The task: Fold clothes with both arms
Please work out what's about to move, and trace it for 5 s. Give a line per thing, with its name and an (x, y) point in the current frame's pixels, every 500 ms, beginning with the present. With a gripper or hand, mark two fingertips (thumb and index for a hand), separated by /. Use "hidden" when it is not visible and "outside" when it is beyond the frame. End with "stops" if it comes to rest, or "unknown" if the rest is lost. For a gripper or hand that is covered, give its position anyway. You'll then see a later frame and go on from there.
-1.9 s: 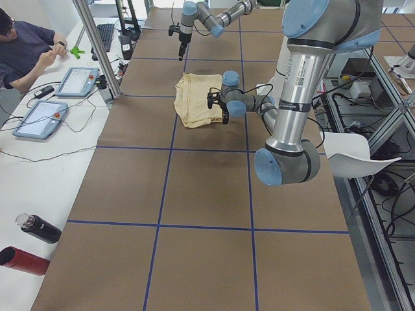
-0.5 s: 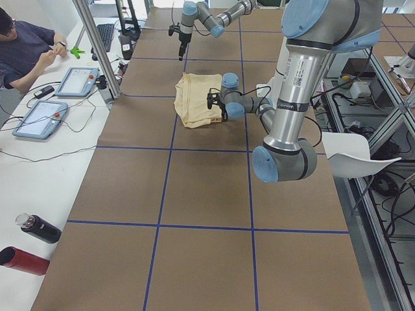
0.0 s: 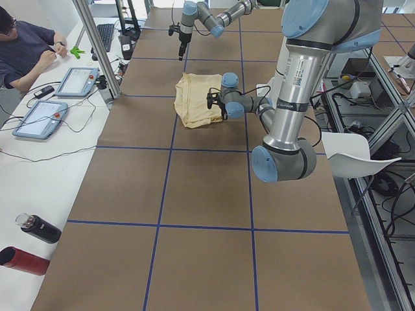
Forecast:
pale yellow shirt: (199, 100) (195, 103) (191, 107) (186, 110) (181, 112) stops
hand on the left: (54, 52)/(57, 55) (52, 51)/(56, 54) (51, 50)/(55, 52) (50, 49)/(55, 51) (52, 48)/(57, 49) (54, 47)/(59, 47) (53, 48)/(58, 47) (52, 48)/(57, 47) (49, 47)/(55, 48) (47, 47)/(52, 49) (45, 47)/(51, 51)
robot's left gripper: (223, 118)/(223, 118) (218, 120)/(218, 120) (196, 132)/(196, 132) (157, 131)/(157, 131) (141, 127)/(141, 127) (142, 133)/(147, 125) (145, 133)/(153, 121) stops
robot's right gripper: (181, 61)/(184, 54) (181, 61)/(184, 54) (181, 61)/(184, 54) (182, 61)/(184, 55) (182, 63)/(185, 56) (184, 70)/(187, 63) (185, 85)/(191, 79) (189, 93)/(194, 88) (193, 95)/(195, 92) stops

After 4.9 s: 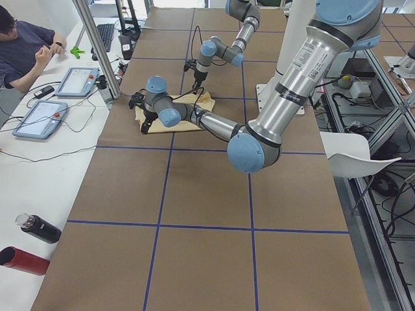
pale yellow shirt: (176, 113) (185, 107) (194, 100) (196, 100) stops
hand on the left: (45, 47)/(50, 51) (48, 48)/(52, 52) (51, 49)/(55, 53) (51, 50)/(56, 54) (52, 51)/(57, 55) (54, 54)/(57, 56) (51, 52)/(54, 55) stops
hand on the right: (51, 49)/(53, 54) (48, 47)/(51, 52) (45, 45)/(50, 50) (44, 46)/(50, 50) (43, 46)/(50, 50) (43, 44)/(51, 50) (47, 46)/(53, 51) stops
robot's right gripper: (195, 94)/(195, 94) (200, 89)/(200, 88) (213, 80)/(213, 80) (216, 79)/(216, 79) (212, 82)/(214, 77) (211, 90)/(212, 81) (216, 91)/(214, 81) (220, 93)/(218, 84) (222, 90)/(220, 84) (220, 84)/(220, 82) (220, 82)/(220, 82)

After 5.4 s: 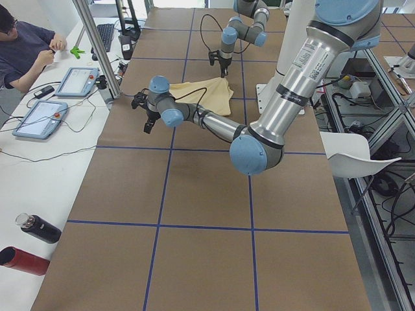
robot's left gripper: (148, 133)/(156, 120) (148, 133)/(156, 120) (154, 127)/(162, 114) (180, 110)/(185, 96) (213, 103)/(214, 89) (227, 108)/(226, 96) (229, 114)/(228, 102) (230, 115)/(229, 105) (229, 116)/(228, 108) (229, 114)/(228, 108) (230, 108)/(230, 108)
robot's right gripper: (223, 78)/(223, 78) (224, 78)/(224, 76) (211, 72)/(211, 64) (202, 60)/(202, 53) (205, 51)/(205, 44) stops

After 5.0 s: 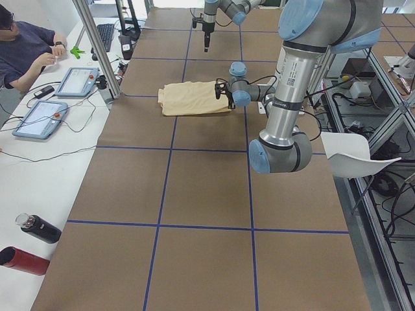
hand on the left: (53, 54)/(56, 58) (53, 55)/(57, 59) (53, 55)/(57, 60) (55, 54)/(57, 59) (55, 55)/(57, 59) (53, 59)/(56, 64) (51, 63)/(55, 69) (49, 62)/(53, 69) (48, 57)/(52, 62) (47, 51)/(51, 55) (46, 49)/(50, 52)
robot's right gripper: (206, 52)/(206, 46) (210, 67)/(213, 61) (210, 78)/(215, 73) (212, 82)/(215, 78) (212, 83)/(214, 79) (213, 84)/(215, 80) stops

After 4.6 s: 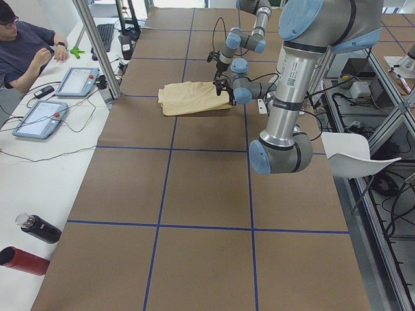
pale yellow shirt: (195, 98) (200, 97) (204, 95) (210, 95) (216, 94) (211, 95) (207, 96) stops
hand on the left: (47, 49)/(51, 53) (45, 48)/(49, 52) (44, 47)/(48, 51) (44, 47)/(48, 51) (43, 47)/(48, 51) (43, 48)/(47, 52) (41, 48)/(46, 52) (39, 46)/(44, 50) (37, 44)/(42, 48) (40, 45)/(44, 49) (43, 46)/(47, 50)
robot's left gripper: (230, 104)/(230, 104) (231, 102)/(231, 101) (236, 97)/(236, 96) (250, 90)/(250, 90) (243, 87)/(243, 87) (222, 86)/(222, 86) (203, 91)/(203, 91) (193, 97)/(193, 97) (189, 105)/(189, 103) (184, 112)/(187, 102) (178, 120)/(184, 109)
robot's right gripper: (214, 84)/(215, 83) (215, 83)/(216, 83) (225, 78)/(226, 78) (238, 72)/(238, 72) (230, 72)/(230, 71) (216, 72)/(216, 72) (208, 75)/(208, 74) (203, 76)/(204, 76) (201, 79)/(201, 78) (198, 79)/(200, 73) (204, 84)/(205, 75)

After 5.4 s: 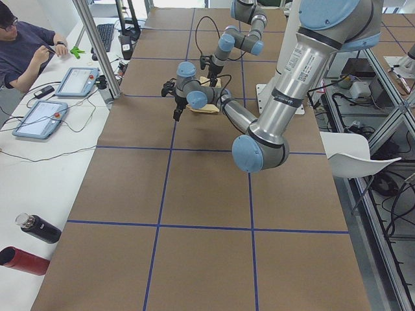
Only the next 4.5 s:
hand on the left: (45, 47)/(49, 51) (48, 49)/(52, 52) (50, 50)/(54, 53) (47, 49)/(51, 52) (45, 47)/(49, 51) (45, 47)/(50, 51) (46, 48)/(52, 51) (48, 49)/(53, 52) (49, 50)/(54, 53) (52, 53)/(57, 56)
hand on the right: (54, 51)/(58, 56) (48, 49)/(54, 53) (42, 47)/(50, 51) (45, 48)/(50, 52) (47, 48)/(50, 53) stops
robot's right gripper: (210, 89)/(209, 79) (206, 87)/(205, 82) (196, 80)/(195, 80) (182, 85)/(181, 81) (184, 87)/(181, 77) (197, 92)/(194, 81) (207, 96)/(203, 85) (203, 93)/(200, 86) (191, 89)/(189, 82) (180, 87)/(177, 80)

